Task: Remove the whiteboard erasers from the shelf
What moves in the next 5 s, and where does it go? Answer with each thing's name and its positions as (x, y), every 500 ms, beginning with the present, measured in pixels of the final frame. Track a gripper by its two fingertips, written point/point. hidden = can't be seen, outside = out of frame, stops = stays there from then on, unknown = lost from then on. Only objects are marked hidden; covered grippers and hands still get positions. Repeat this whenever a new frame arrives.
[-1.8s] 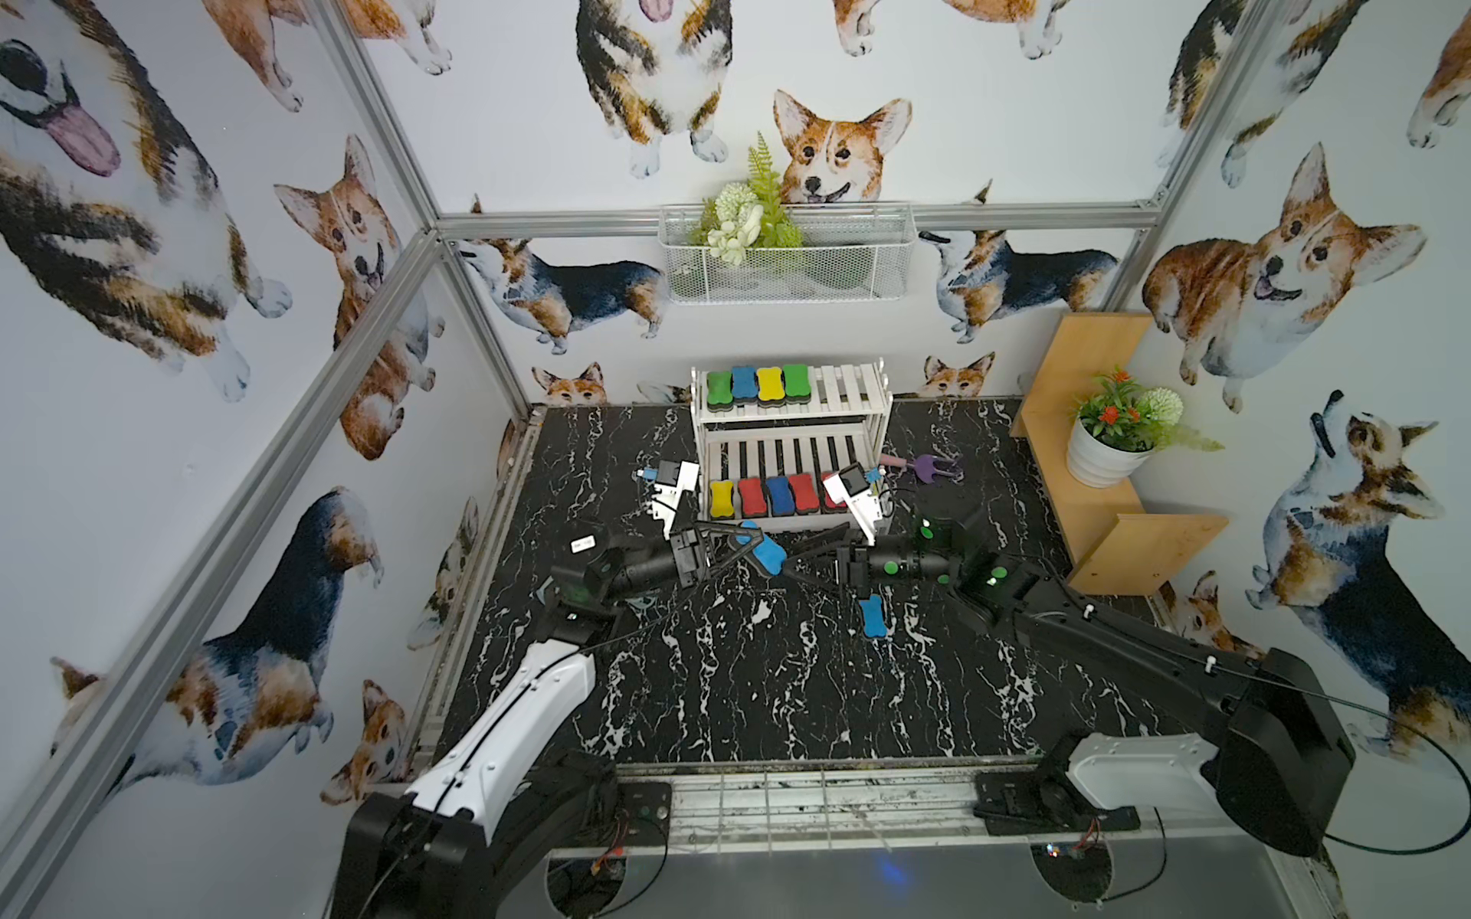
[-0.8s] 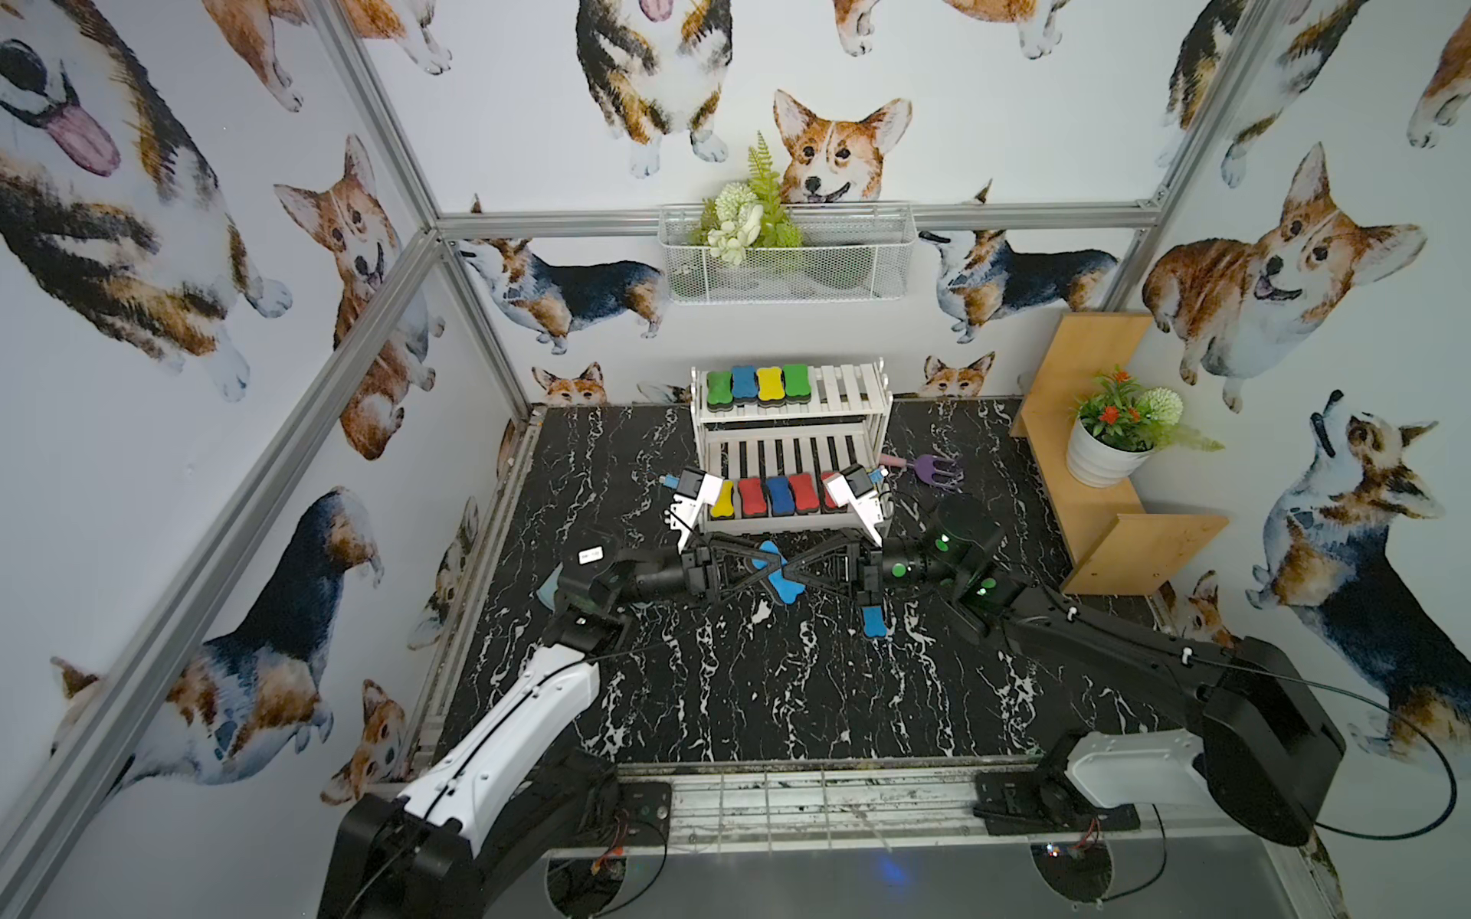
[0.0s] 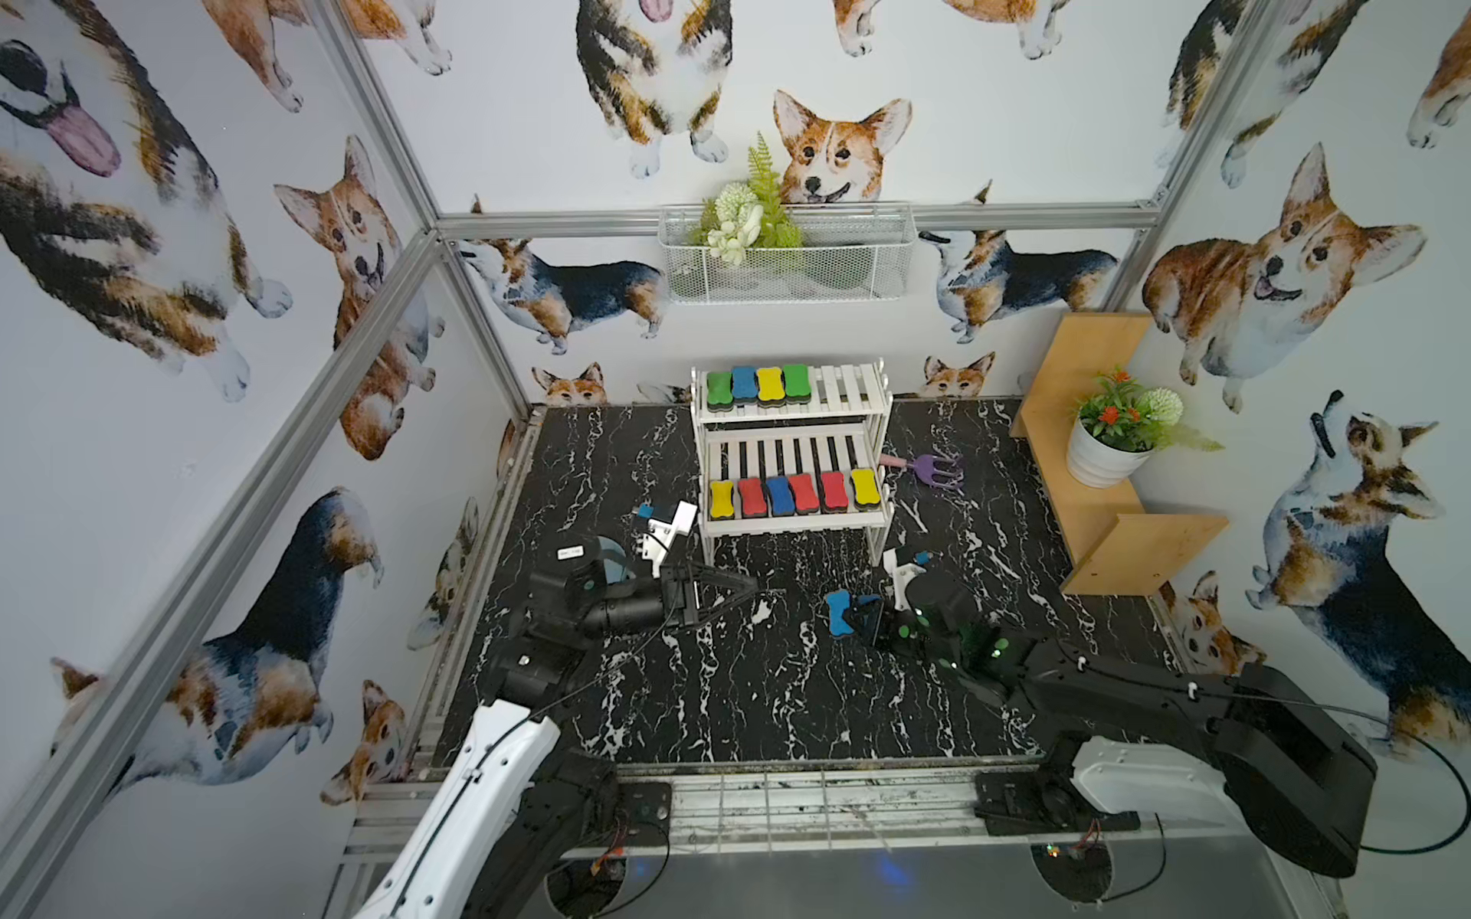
left gripper: (756, 581)/(754, 595) (740, 556)/(736, 575) (719, 522)/(713, 549) (717, 522)/(710, 554) (715, 522)/(710, 554) (694, 531)/(696, 565) (689, 536)/(692, 569) (685, 539)/(690, 573) (686, 537)/(691, 574) (691, 534)/(695, 573) (697, 530)/(699, 569)
right gripper: (848, 604)/(848, 625) (845, 604)/(846, 626) (843, 604)/(846, 627) (853, 590)/(850, 618) (853, 597)/(853, 627) (843, 593)/(848, 623) (837, 595)/(843, 625) (833, 597)/(839, 627) (839, 597)/(841, 627) (842, 572)/(845, 602) (828, 475)/(832, 509)

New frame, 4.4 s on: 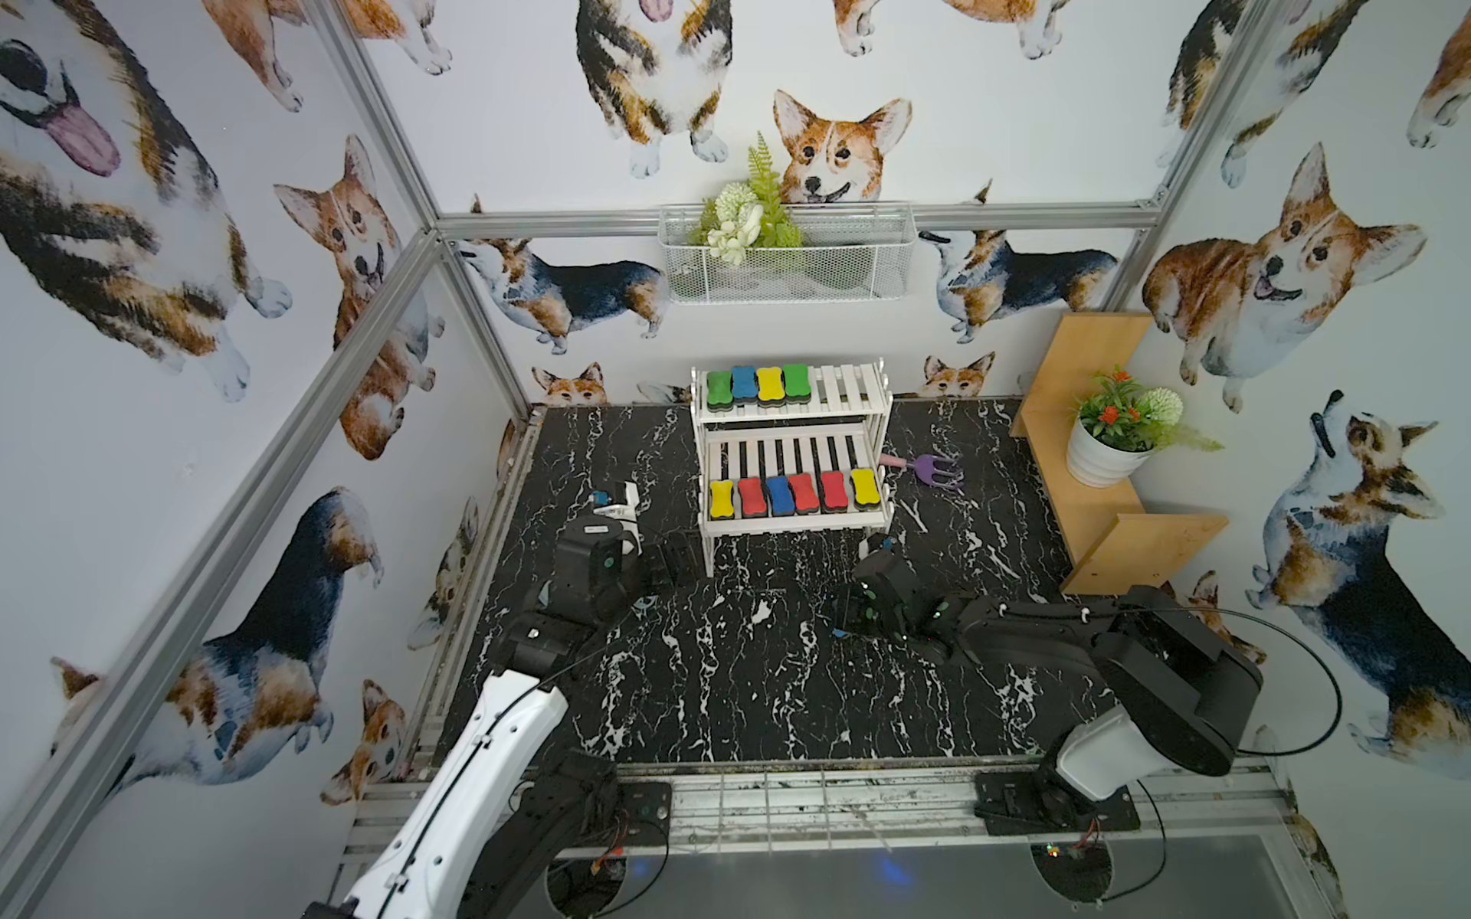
left gripper: (690, 535)/(694, 574) (695, 531)/(698, 570) (698, 528)/(700, 567) (696, 527)/(698, 566) (694, 526)/(696, 565) (694, 526)/(696, 565) (694, 526)/(696, 565) (694, 526)/(696, 565) (695, 526)/(697, 565) (698, 525)/(699, 564) (708, 512)/(703, 552)
right gripper: (846, 597)/(848, 627) (832, 501)/(836, 533) (819, 425)/(823, 459) (807, 389)/(811, 425) (802, 364)/(805, 402) (800, 367)/(803, 404) (795, 373)/(797, 407) (797, 374)/(800, 409) (799, 367)/(804, 402) (799, 372)/(805, 406) (811, 386)/(819, 417)

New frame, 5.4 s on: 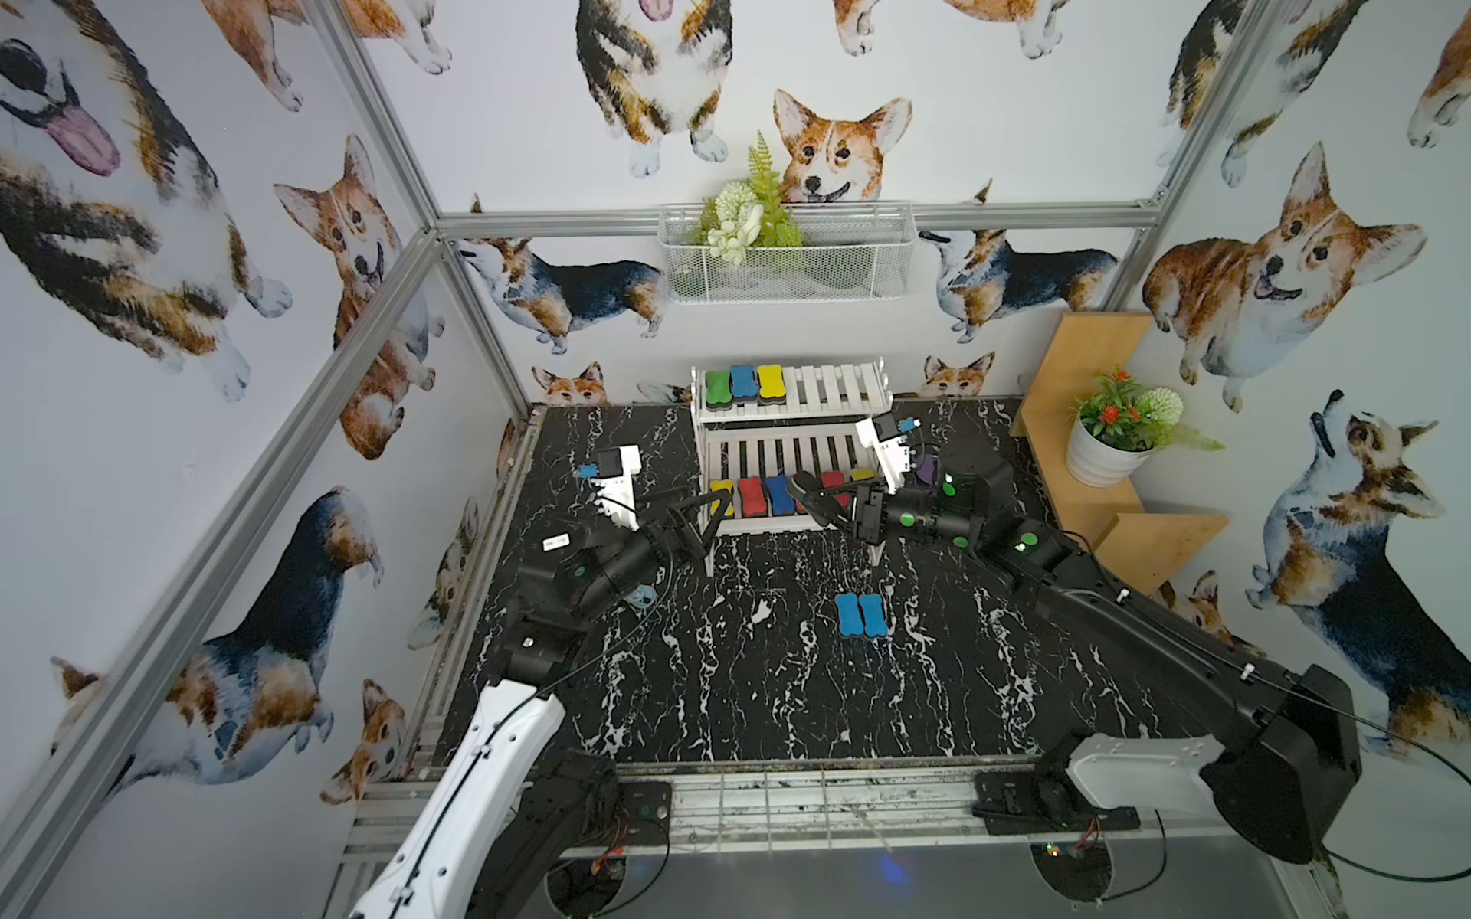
green eraser: (811, 489) (781, 522) (743, 519) (734, 526) (729, 526) (740, 534) (775, 584) hidden (814, 623) stops
left gripper: (726, 492)/(717, 526) (726, 502)/(727, 522) (724, 503)/(726, 519) (723, 502)/(726, 517) (719, 498)/(722, 514) (730, 508)/(728, 527) (777, 559)/(769, 589) (811, 585)/(805, 615) (825, 607)/(808, 626) (817, 604)/(796, 618) (740, 572)/(730, 598)
right gripper: (811, 487)/(811, 510) (783, 517)/(785, 538) (749, 520)/(753, 540) (736, 522)/(741, 542) (730, 522)/(737, 543) (772, 517)/(778, 544) (868, 502)/(882, 535) (899, 517)/(912, 554) (913, 514)/(927, 553) (905, 505)/(918, 543) (831, 447)/(837, 484)

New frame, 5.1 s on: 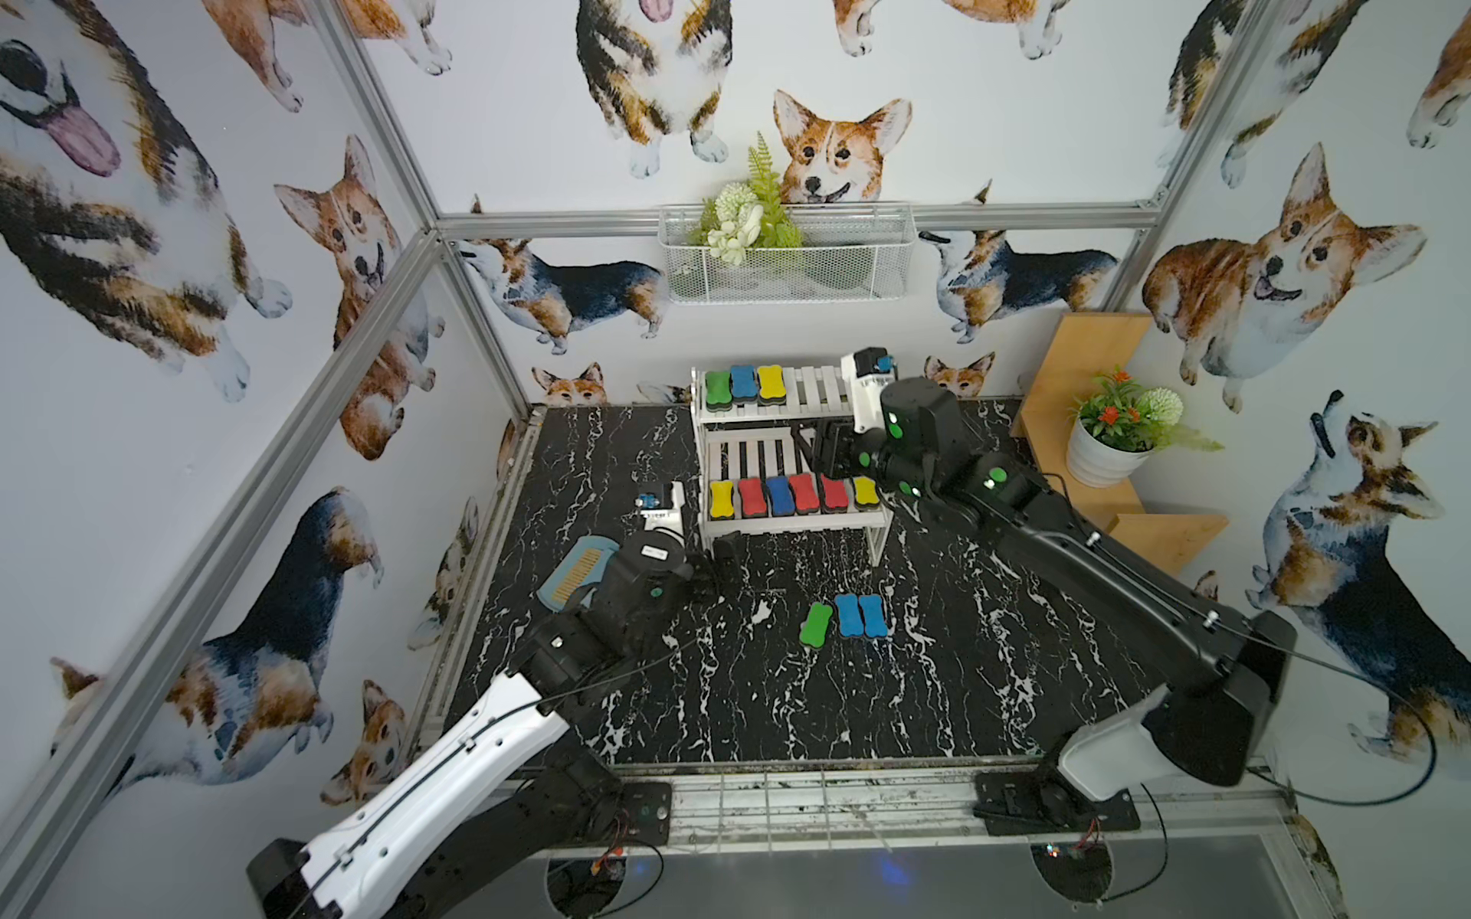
yellow eraser: (770, 384) hidden (771, 384) (775, 386) (775, 386) (776, 387) (775, 388) (786, 414) (811, 512) hidden hidden
left gripper: (719, 563)/(713, 593) (694, 565)/(694, 600) (694, 565)/(694, 600) (691, 565)/(691, 600) (687, 566)/(687, 602) (683, 567)/(683, 604) (682, 567)/(683, 604) (678, 567)/(681, 604) (671, 567)/(673, 604) (664, 566)/(666, 604) (656, 565)/(659, 604)
right gripper: (811, 432)/(816, 469) (761, 361)/(766, 402) (771, 372)/(775, 410) (777, 378)/(782, 414) (768, 382)/(775, 416) (770, 388)/(777, 421) (770, 391)/(777, 423) (785, 418)/(789, 448) (821, 515)/(812, 534) (788, 553)/(789, 576) (756, 592)/(765, 619)

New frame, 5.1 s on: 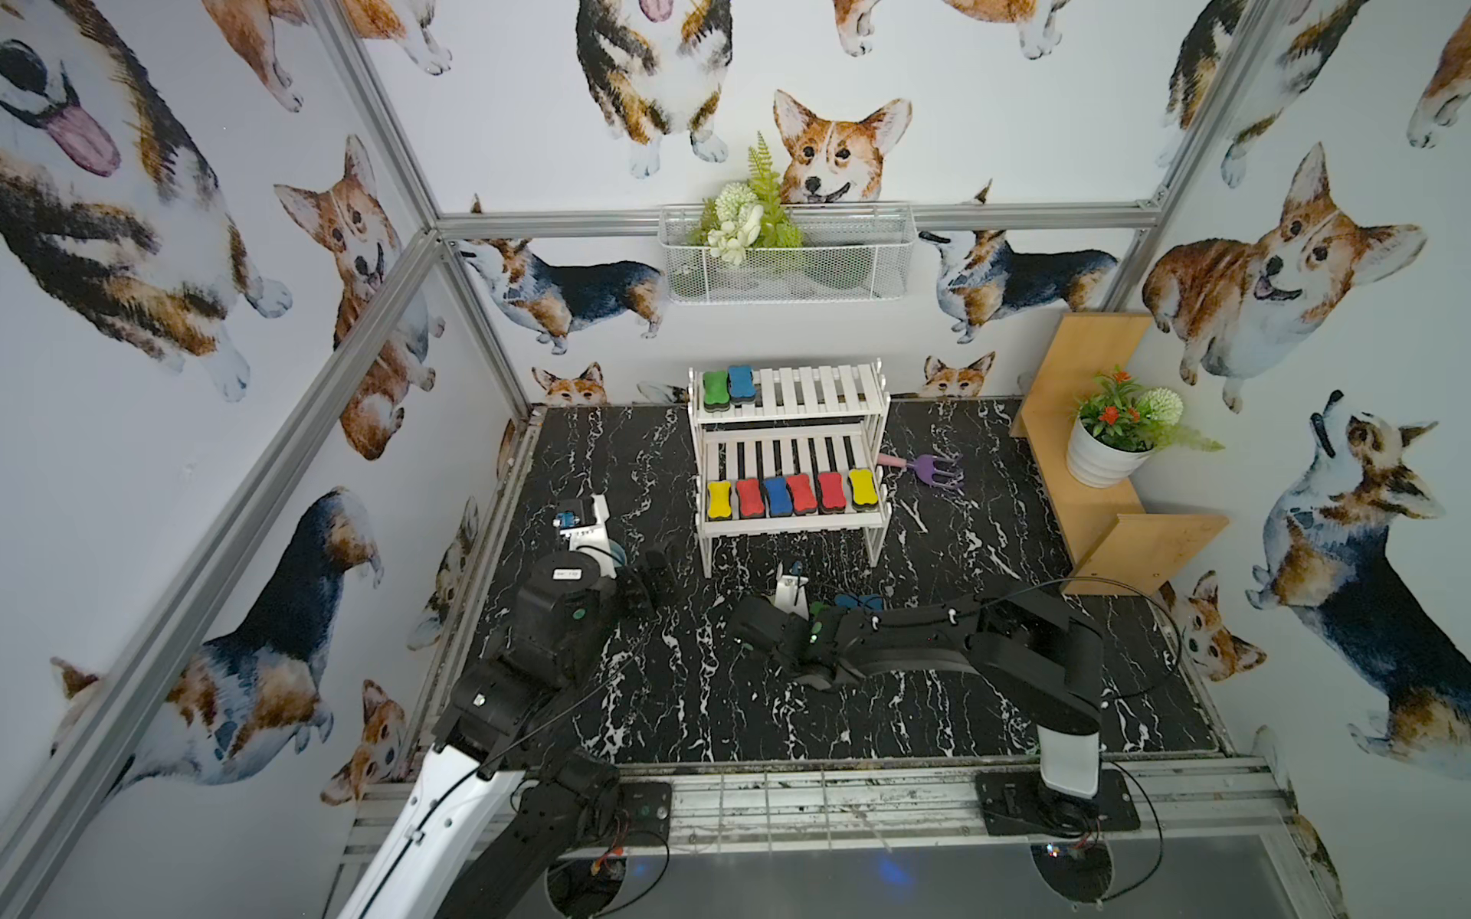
right gripper: (749, 600)/(761, 627) (753, 593)/(765, 624) (759, 508)/(766, 545) (758, 404)/(763, 444) (753, 360)/(758, 400) (748, 373)/(752, 409) (761, 378)/(765, 410) (752, 372)/(758, 408) stops

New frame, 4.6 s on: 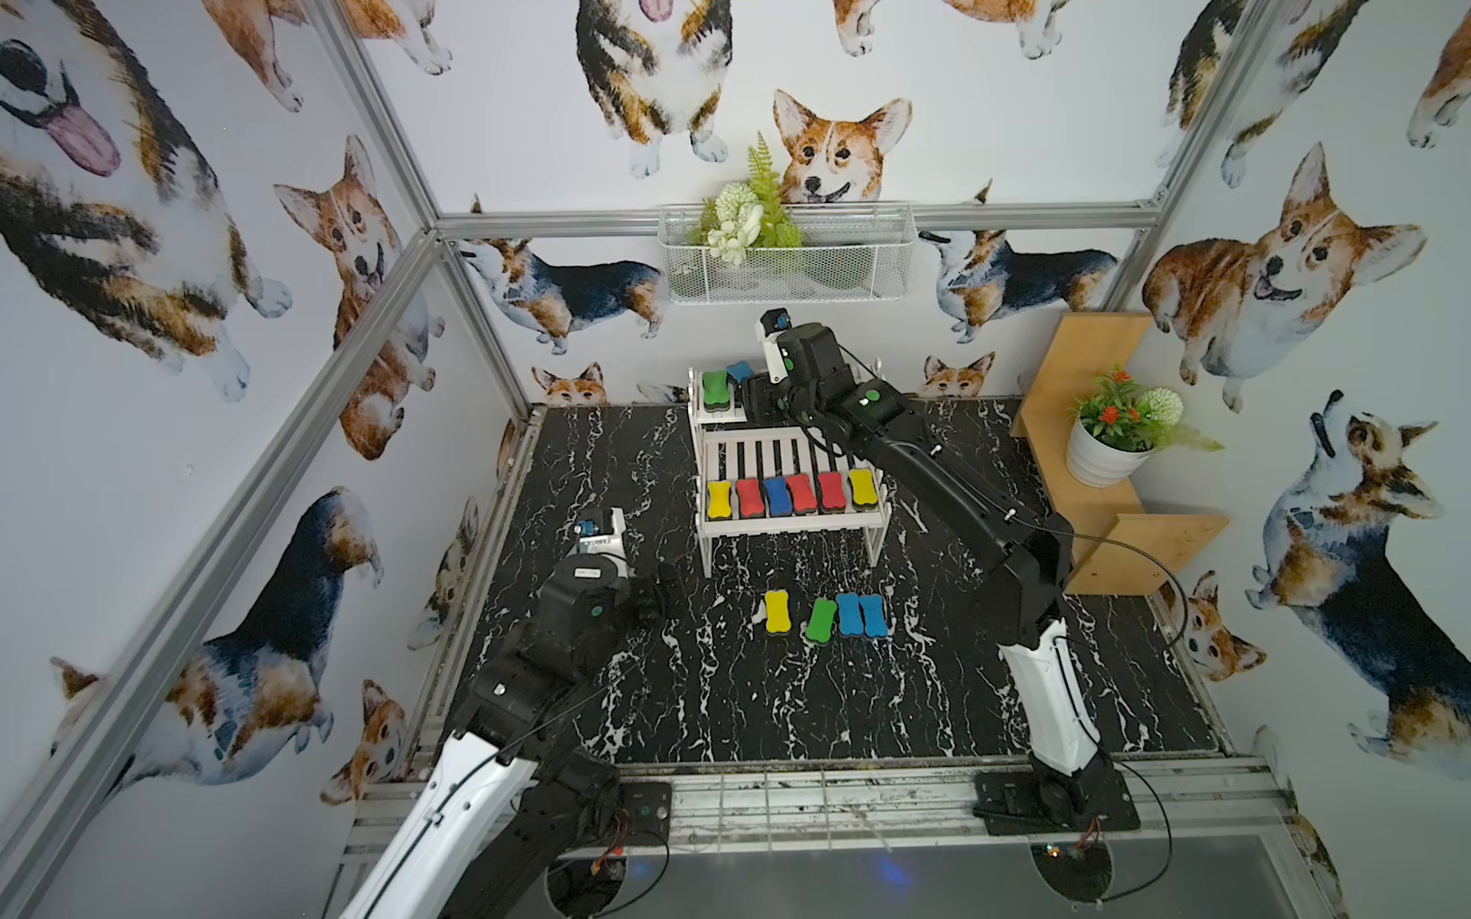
blue eraser: (745, 377) (738, 377) (742, 384) (765, 401) (810, 466) (884, 568) (906, 607) stops
left gripper: (660, 577)/(662, 616) (660, 578)/(662, 617) (660, 580)/(662, 620) (660, 581)/(662, 620) (660, 580)/(662, 619) (663, 577)/(665, 617) (664, 577)/(667, 616) (664, 577)/(667, 616) (683, 531)/(685, 574) (712, 428)/(711, 473) (724, 377)/(721, 419)
right gripper: (747, 377)/(752, 411) (744, 379)/(748, 410) (750, 385)/(753, 414) (777, 404)/(775, 428) (825, 472)/(817, 492) (899, 570)/(889, 589) (916, 603)/(906, 626) (910, 603)/(899, 627) (921, 595)/(912, 621) (934, 586)/(927, 618) (938, 584)/(931, 618)

